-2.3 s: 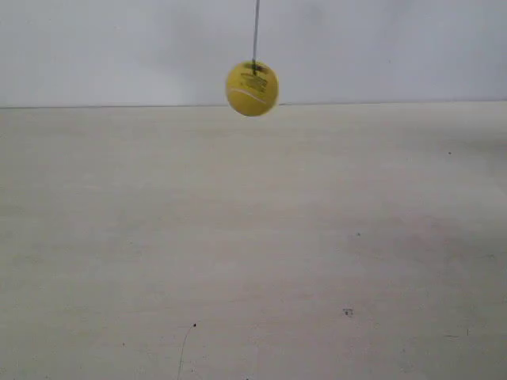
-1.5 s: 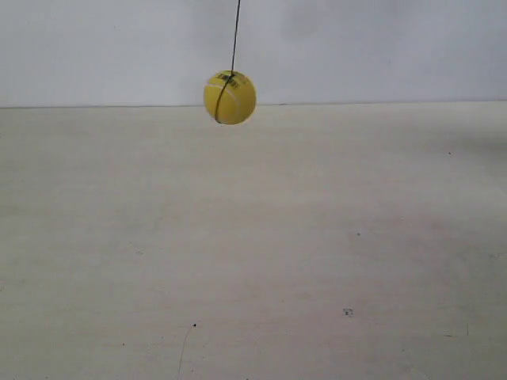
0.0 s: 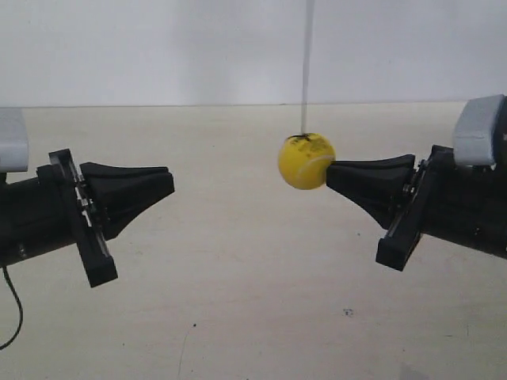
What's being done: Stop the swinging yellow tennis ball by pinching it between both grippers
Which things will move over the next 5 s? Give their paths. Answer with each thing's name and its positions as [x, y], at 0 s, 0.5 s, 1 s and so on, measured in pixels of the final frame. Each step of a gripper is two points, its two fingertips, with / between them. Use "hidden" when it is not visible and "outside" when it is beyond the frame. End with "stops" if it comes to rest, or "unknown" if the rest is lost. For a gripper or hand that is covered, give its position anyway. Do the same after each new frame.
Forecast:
yellow tennis ball: [307, 161] [287, 166] [270, 167] [256, 161] [273, 164] [288, 163] [279, 169] [269, 175] [272, 170] [282, 182] [282, 213]
robot's left gripper: [171, 179]/[173, 182] [214, 202]/[216, 206] [216, 207]/[218, 211] [223, 204]/[225, 208] [241, 199]/[243, 202] [236, 197]/[238, 201] [237, 197]/[238, 201] [240, 195]/[241, 199] [240, 197]/[242, 201] [240, 197]/[242, 201] [243, 204]/[244, 208]
robot's right gripper: [328, 173]/[328, 173] [327, 175]/[327, 175] [318, 182]/[318, 182] [317, 184]/[317, 184] [295, 194]/[295, 194] [297, 194]/[297, 194] [301, 192]/[301, 192] [298, 188]/[298, 188] [297, 188]/[297, 188] [312, 188]/[312, 188] [301, 192]/[301, 192]

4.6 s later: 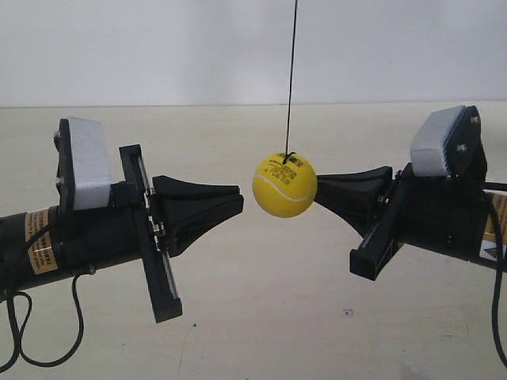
yellow tennis ball: [284, 185] [281, 220] [278, 201] [277, 183] [286, 174] [285, 175] [282, 180] [279, 190] [279, 197] stops
robot's left gripper: [240, 197]/[242, 201] [245, 209]/[246, 213] [246, 213]/[247, 217] [246, 213]/[247, 217] [242, 202]/[244, 206] [248, 194]/[250, 198] [257, 199]/[259, 204] [235, 184]/[237, 188] [246, 195]/[248, 200] stops
robot's right gripper: [312, 187]/[312, 187] [300, 195]/[300, 195] [318, 193]/[318, 193] [306, 197]/[306, 197] [312, 193]/[312, 193] [313, 189]/[313, 189] stops

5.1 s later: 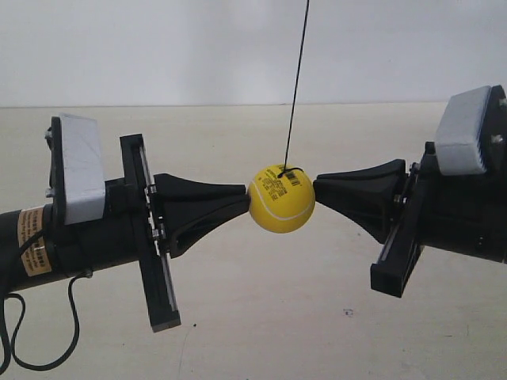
yellow tennis ball: [281, 199] [282, 199] [337, 209] [306, 210] [284, 215] [277, 249] [326, 191] [313, 187] [302, 191] [301, 216] [299, 211]
robot's left gripper: [247, 197]/[248, 202] [247, 197]/[248, 202] [238, 182]/[240, 186] [240, 187]/[242, 191] [244, 196]/[246, 200] [250, 211]/[251, 215] [211, 206]/[213, 210] [234, 217]/[235, 222] [240, 209]/[241, 214] [273, 227]/[274, 232] [266, 212]/[268, 217]
robot's right gripper: [314, 187]/[314, 187] [315, 188]/[315, 188] [337, 178]/[337, 178] [336, 179]/[336, 179] [322, 199]/[322, 199] [310, 218]/[310, 218] [311, 218]/[311, 218] [328, 197]/[328, 197] [326, 196]/[326, 196] [328, 192]/[328, 192] [328, 192]/[328, 192]

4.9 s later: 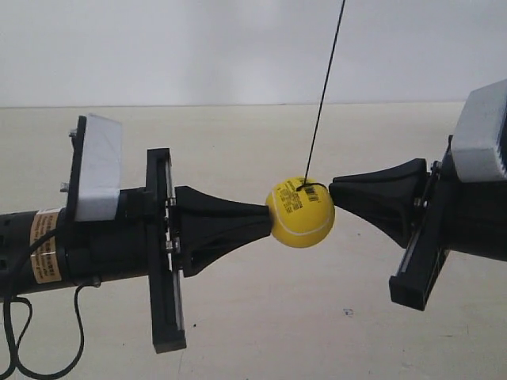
yellow tennis ball: [299, 212] [297, 207] [296, 207] [307, 211] [335, 224] [362, 236] [324, 206] [307, 226] [308, 228] [318, 233] [341, 241]
robot's left gripper: [269, 218]/[270, 223] [264, 205]/[266, 209] [264, 205]/[266, 210] [264, 206]/[265, 210] [262, 209]/[264, 213] [261, 214]/[262, 218] [268, 214]/[269, 219] [288, 214]/[289, 219] [286, 219]/[287, 224] [285, 220]/[286, 225] [281, 219]/[282, 224]
robot's right gripper: [328, 192]/[328, 192] [328, 193]/[328, 193] [328, 193]/[328, 193] [328, 194]/[328, 194] [347, 182]/[347, 182] [352, 179]/[352, 179] [359, 191]/[359, 191] [339, 215]/[339, 215] [339, 215]/[339, 215] [344, 211]/[344, 211] [383, 185]/[383, 185]

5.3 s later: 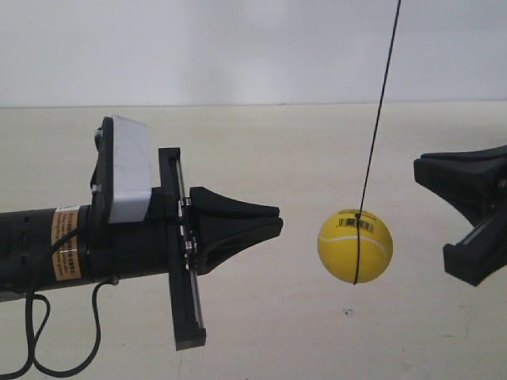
yellow tennis ball: [355, 246] [336, 251] [343, 253] [341, 251] [353, 254] [357, 257] [344, 254] [340, 251] [339, 254] [343, 255] [338, 255]
robot's left gripper: [279, 219]/[280, 223] [270, 204]/[272, 208] [133, 121]/[136, 123] outside outside outside outside outside outside outside outside
robot's right gripper: [414, 168]/[414, 168] [437, 150]/[437, 150] [488, 133]/[488, 133] [505, 125]/[505, 125] stops

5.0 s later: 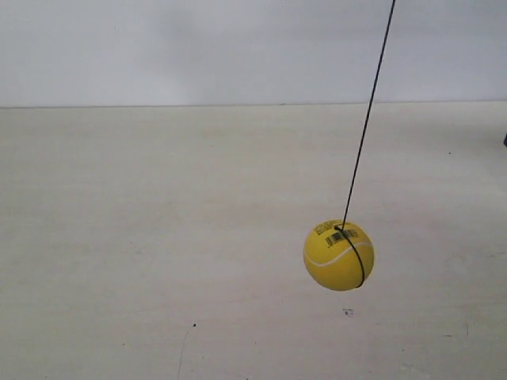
yellow tennis ball: [338, 255] [351, 260] [337, 253] [353, 256] [344, 256] [341, 255] [345, 257] [334, 255] [332, 254] [342, 263] [356, 275]
robot's right gripper: [505, 124]/[505, 124] [505, 124]/[505, 124] [505, 124]/[505, 124] outside outside outside outside outside outside outside outside

